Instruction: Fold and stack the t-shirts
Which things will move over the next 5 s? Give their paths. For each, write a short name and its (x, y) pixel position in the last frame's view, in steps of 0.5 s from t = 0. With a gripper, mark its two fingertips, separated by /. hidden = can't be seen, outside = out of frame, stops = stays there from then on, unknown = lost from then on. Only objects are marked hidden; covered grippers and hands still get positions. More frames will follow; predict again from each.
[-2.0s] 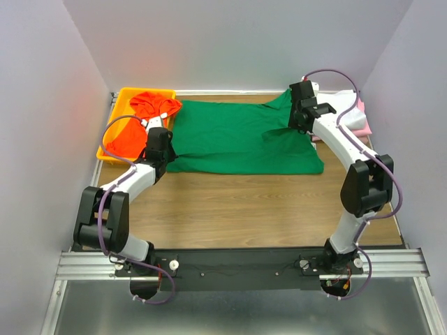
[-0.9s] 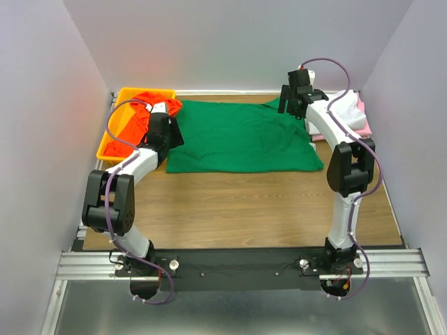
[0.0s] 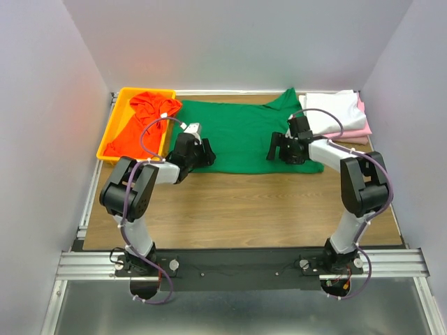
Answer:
green t-shirt: (244, 137) (247, 156) (244, 161) stops
robot's left gripper: (204, 157)/(215, 156) (202, 177)/(212, 176) (205, 176)/(217, 175) (212, 181)/(224, 181) (213, 183)/(224, 183) (213, 185)/(225, 185) (214, 187)/(225, 187) stops
robot's right gripper: (267, 159)/(285, 162) (273, 181)/(290, 186) (276, 168)/(292, 172) (260, 162)/(268, 163) (259, 161)/(266, 162) (263, 160)/(263, 160) (258, 160)/(258, 160) (256, 161)/(256, 161) (252, 154)/(269, 153) (278, 141)/(292, 143) (281, 149)/(290, 150)

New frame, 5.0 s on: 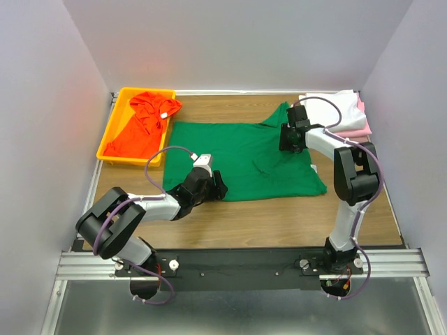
green t-shirt: (244, 160) (244, 160) (244, 160) (244, 159) (244, 159) (245, 159) (245, 158) (245, 158) (245, 158) (246, 171) (248, 185)
robot's left gripper: (216, 188)/(227, 188) (216, 188)/(227, 188) (216, 188)/(227, 188) (216, 188)/(227, 188) (217, 187)/(228, 188) (217, 187)/(229, 187) (217, 187)/(229, 187) (216, 178)/(228, 179) (214, 184)/(226, 185) (213, 192)/(225, 192) (216, 214)/(227, 213)
robot's right gripper: (281, 149)/(290, 150) (286, 150)/(288, 150) (287, 150)/(287, 150) (288, 146)/(288, 146) (287, 145)/(289, 145) (288, 144)/(288, 144) (280, 141)/(290, 142) (277, 137)/(295, 139) (265, 167)/(281, 169) (267, 182)/(283, 186) (275, 196)/(291, 202)

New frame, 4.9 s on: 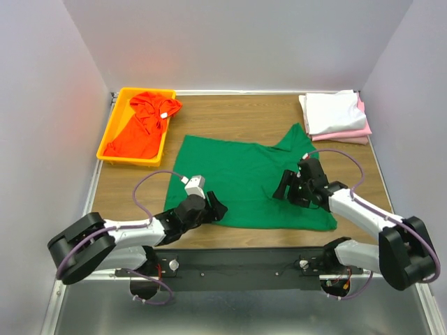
green t-shirt: (248, 185) (249, 186) (249, 186) (252, 189) (255, 197) (255, 201) stops
robot's left gripper: (215, 209)/(227, 208) (214, 206)/(229, 205) (211, 199)/(226, 198) (218, 207)/(231, 205) (221, 218)/(234, 215) (221, 221)/(234, 217) (197, 187)/(213, 182) (182, 170)/(199, 168) (178, 166)/(195, 164) (176, 165)/(193, 163) (176, 157)/(192, 155)
robot's right gripper: (274, 195)/(290, 201) (270, 185)/(287, 190) (257, 190)/(274, 193) (257, 194)/(273, 197) (260, 202)/(276, 206) (263, 204)/(280, 209) (264, 160)/(284, 165) (286, 135)/(299, 139) (284, 140)/(294, 143) (287, 140)/(291, 141) (291, 140)/(291, 140)

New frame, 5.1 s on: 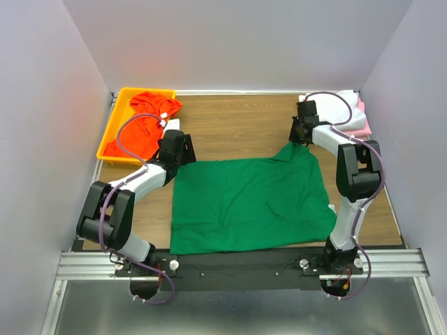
green t-shirt: (253, 202) (254, 201) (254, 200) (254, 200) (254, 198) (253, 190) (250, 178) (250, 182) (251, 186) stops
robot's left gripper: (175, 155)/(191, 153) (178, 159)/(188, 158) (179, 158)/(188, 157) (179, 157)/(184, 156) (181, 156)/(181, 156) (182, 144)/(182, 144) (180, 129)/(180, 129) (176, 146)/(176, 146) (176, 154)/(176, 154) (176, 158)/(176, 158) (167, 161)/(181, 157)
robot's right gripper: (293, 140)/(293, 140) (298, 139)/(298, 139) (301, 139)/(301, 139) (301, 139)/(301, 139) (300, 139)/(300, 139) (302, 130)/(302, 130) (301, 118)/(301, 118) (304, 142)/(304, 142) (308, 159)/(308, 159) (310, 170)/(310, 170) (307, 174)/(317, 178)

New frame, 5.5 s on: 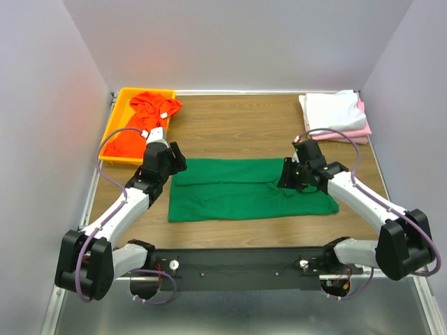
robot's left gripper: (170, 161)/(184, 158) (171, 163)/(185, 160) (171, 163)/(185, 161) (171, 163)/(185, 161) (171, 163)/(186, 160) (181, 156)/(196, 154) (199, 166)/(212, 166) (200, 166)/(213, 166) (197, 166)/(210, 165) (196, 167)/(209, 166) (193, 168)/(206, 167)
robot's right gripper: (279, 184)/(286, 185) (284, 192)/(289, 192) (287, 193)/(290, 193) (282, 190)/(282, 190) (272, 195)/(283, 196) (297, 174)/(314, 180) (309, 151)/(326, 157) (310, 153)/(321, 156) (320, 155)/(320, 155) (324, 153)/(324, 153) (332, 146)/(336, 148)

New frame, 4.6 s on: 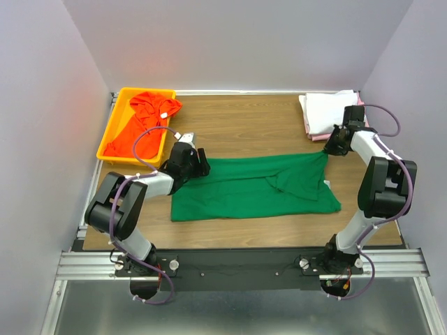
robot's left gripper: (196, 167)/(209, 166) (192, 168)/(206, 167) (201, 155)/(214, 154) (202, 161)/(215, 161) (202, 162)/(215, 161) (199, 161)/(212, 160) (199, 160)/(212, 159) (199, 160)/(212, 159) (200, 152)/(214, 152) (194, 136)/(209, 136) (193, 141)/(208, 141)
robot's right gripper: (326, 152)/(326, 152) (333, 145)/(338, 149) (332, 156)/(338, 160) (329, 161)/(335, 166) (326, 161)/(332, 165) (330, 164)/(330, 164) (337, 165)/(337, 165) (334, 159)/(340, 163) (286, 152)/(295, 153) (273, 182)/(281, 182) (278, 185)/(286, 185)

